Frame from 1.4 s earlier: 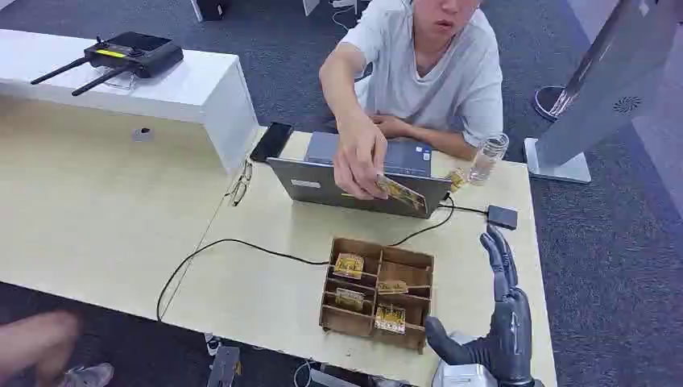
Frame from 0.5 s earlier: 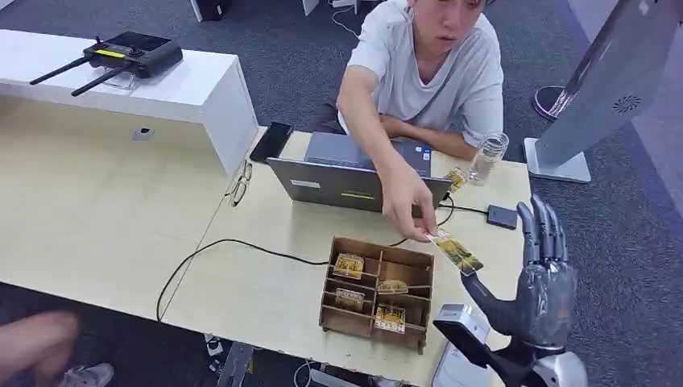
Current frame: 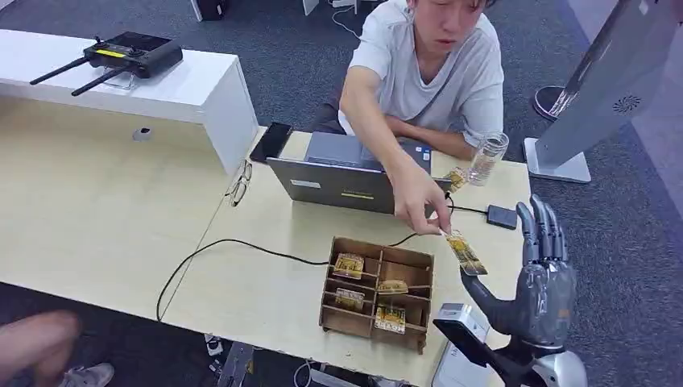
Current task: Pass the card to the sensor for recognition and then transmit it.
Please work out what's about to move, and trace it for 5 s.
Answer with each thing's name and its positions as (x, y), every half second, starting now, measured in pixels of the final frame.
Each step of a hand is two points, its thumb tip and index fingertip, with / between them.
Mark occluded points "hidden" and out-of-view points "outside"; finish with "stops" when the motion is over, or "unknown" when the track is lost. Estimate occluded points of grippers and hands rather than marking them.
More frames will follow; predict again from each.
yellow printed card: (464, 252) (462, 260) (459, 267) (455, 280) (453, 316) (448, 340) (452, 367) (463, 376) (468, 372) (470, 369) (472, 362)
right robot hand: (465, 269)/(521, 204) (470, 271)/(504, 226) (474, 273)/(486, 247) (475, 282)/(470, 272) (474, 317)/(467, 304) (466, 339)/(463, 325) (468, 366)/(467, 350) (478, 381)/(481, 361) (480, 375)/(486, 357) (482, 371)/(487, 352) (484, 363)/(488, 346)
human hand on the left: (447, 228)/(439, 232) (425, 193)/(418, 200) (402, 159)/(397, 167) (383, 130)/(379, 141) (394, 133)/(384, 147) (395, 135)/(383, 149) stops

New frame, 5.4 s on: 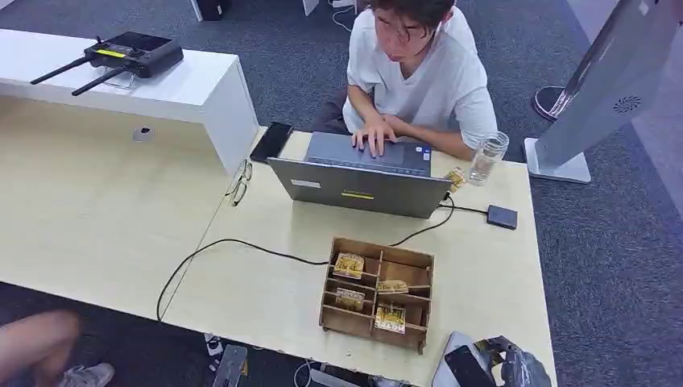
yellow printed card: (477, 354) (477, 354) (481, 337) (484, 316) (488, 283) (497, 250) (506, 217) (451, 176) (396, 135) (371, 124) (371, 127)
right robot hand: (486, 354)/(487, 341) (485, 354)/(487, 341) (491, 337)/(493, 324) (498, 317)/(499, 305) (508, 285)/(500, 274) (512, 253)/(505, 240) (515, 220)/(510, 207) (509, 250)/(533, 208) (502, 280)/(555, 209) (528, 328)/(592, 244) (565, 370)/(628, 286)
human hand on the left: (395, 139)/(382, 154) (395, 138)/(381, 153) (394, 137)/(381, 151) (392, 130)/(379, 143) (393, 116)/(384, 125) (438, 166)/(435, 176) (483, 216)/(487, 226) (436, 173)/(437, 181) (389, 130)/(387, 136) (369, 117)/(366, 126) (378, 119)/(367, 131)

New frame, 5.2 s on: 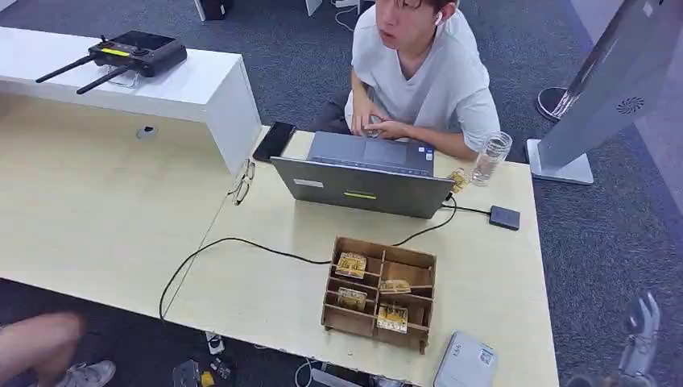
right robot hand: (577, 382)/(639, 299) (571, 381)/(626, 307) (563, 375)/(618, 304) (559, 373)/(612, 304) (560, 380)/(613, 312) (567, 385)/(619, 319) (578, 385)/(627, 323) (599, 385)/(642, 331) (619, 385)/(657, 339) (635, 385)/(670, 347) (636, 385)/(671, 347)
human hand on the left: (384, 119)/(368, 132) (387, 119)/(372, 132) (387, 116)/(371, 129) (385, 112)/(368, 129) (386, 113)/(368, 130) (388, 117)/(371, 132) (388, 106)/(372, 118) (384, 78)/(375, 83) (380, 49)/(377, 48) (378, 31)/(380, 26) (379, 31)/(381, 26)

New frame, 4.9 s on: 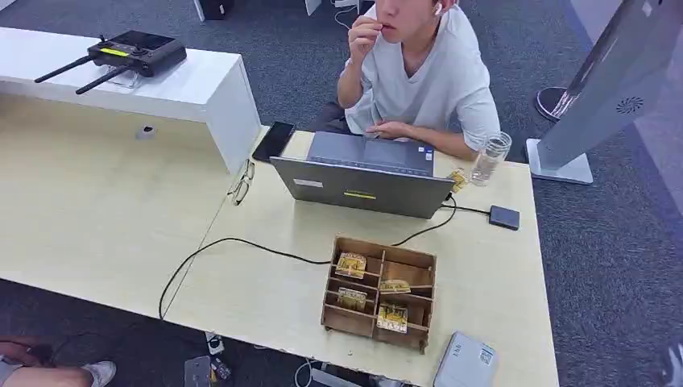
right robot hand: (637, 385)/(671, 349) (633, 385)/(668, 343) (589, 384)/(635, 327) (544, 382)/(603, 310) (474, 347)/(555, 284) (429, 328)/(480, 268) (418, 330)/(442, 268) (410, 325)/(420, 263) (409, 323)/(415, 260) (412, 316)/(415, 292) (409, 322)/(409, 270)
human hand on the left: (379, 31)/(381, 26) (379, 32)/(381, 27) (378, 32)/(380, 26) (377, 31)/(380, 26) (377, 32)/(380, 27) (377, 32)/(380, 27) (375, 34)/(377, 29) (374, 97)/(370, 107) (387, 115)/(372, 127) stops

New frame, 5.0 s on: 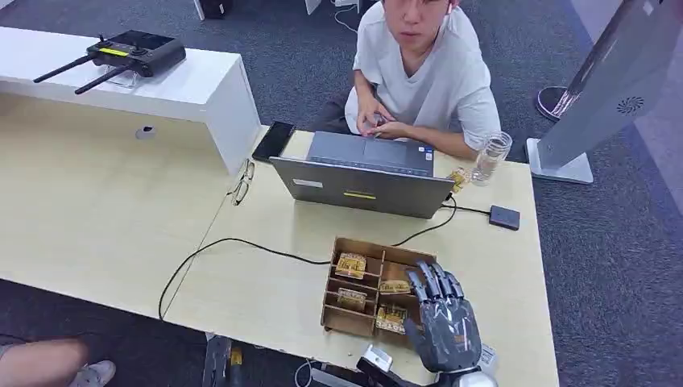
small yellow packet: (394, 288) (394, 288) (394, 288) (394, 288) (397, 288) (397, 283) (398, 278) (401, 267) (418, 226) (434, 185) (441, 150)
right robot hand: (409, 322)/(409, 270) (407, 315)/(407, 269) (403, 310)/(403, 268) (401, 305)/(401, 272) (404, 298)/(402, 284) (406, 294)/(403, 281) (407, 290)/(405, 277) (412, 278)/(410, 266) (429, 236)/(427, 224) (446, 195)/(443, 181) (460, 174)/(463, 153)
human hand on the left: (392, 119)/(375, 126) (392, 76)/(407, 87) (417, 55)/(430, 46) (413, 55)/(422, 49) (406, 60)/(413, 57) (400, 82)/(400, 83) (394, 104)/(387, 109) (392, 123)/(381, 132) (411, 130)/(400, 139) (430, 138)/(420, 147) (439, 141)/(430, 150)

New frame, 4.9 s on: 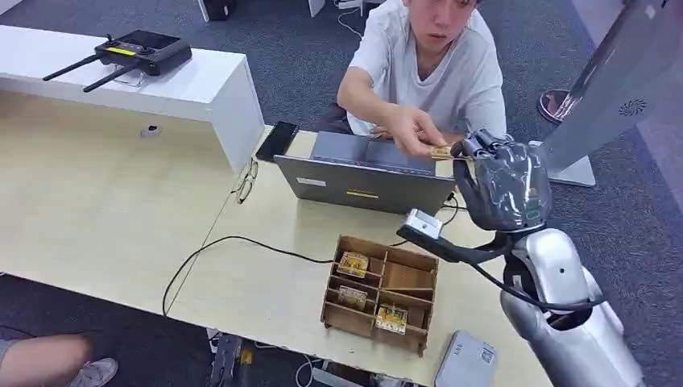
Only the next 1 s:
small yellow packet: (447, 153) (419, 139) (390, 125)
right robot hand: (460, 161)/(457, 148) (458, 222)/(488, 173) (456, 283)/(520, 199)
human hand on the left: (445, 143)/(435, 153) (417, 131)/(409, 140) (388, 118)/(383, 127)

